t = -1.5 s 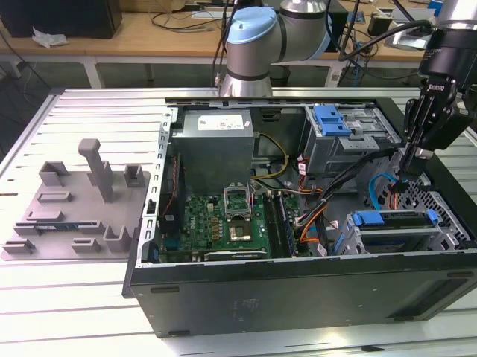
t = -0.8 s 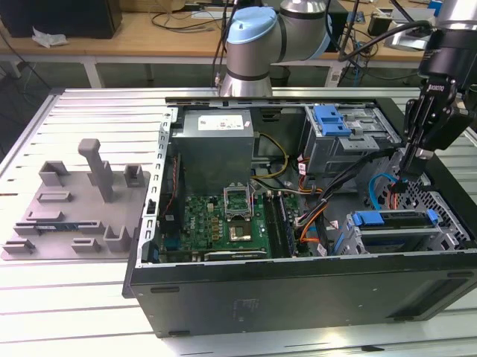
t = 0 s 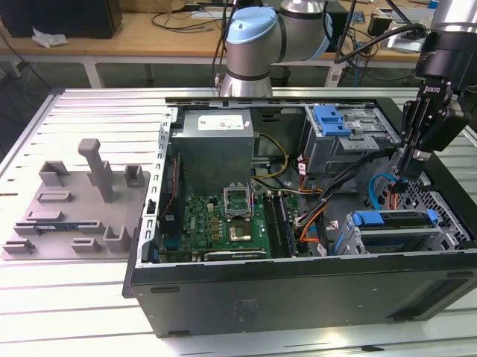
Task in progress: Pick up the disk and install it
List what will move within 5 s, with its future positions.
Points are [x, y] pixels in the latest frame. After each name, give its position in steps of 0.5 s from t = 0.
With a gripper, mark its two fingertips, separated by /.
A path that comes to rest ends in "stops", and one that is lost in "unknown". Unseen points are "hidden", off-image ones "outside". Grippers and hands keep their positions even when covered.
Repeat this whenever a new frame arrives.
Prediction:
gripper: [407, 171]/[411, 174] [408, 172]/[412, 174] [409, 171]/[410, 173] [408, 171]/[409, 173] [405, 173]/[407, 175] [409, 176]/[411, 178] [415, 178]/[416, 180] [417, 181]/[419, 183] [417, 182]/[419, 185] [415, 186]/[416, 188] [415, 188]/[417, 190]

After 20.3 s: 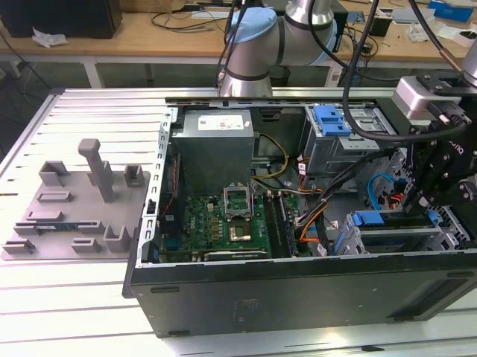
gripper: [411, 207]/[413, 210] [411, 207]/[413, 211] [410, 208]/[413, 212] [410, 209]/[412, 213] [409, 209]/[412, 213] [409, 208]/[412, 214] [411, 204]/[415, 212] [416, 196]/[421, 205] [421, 190]/[426, 198] stops

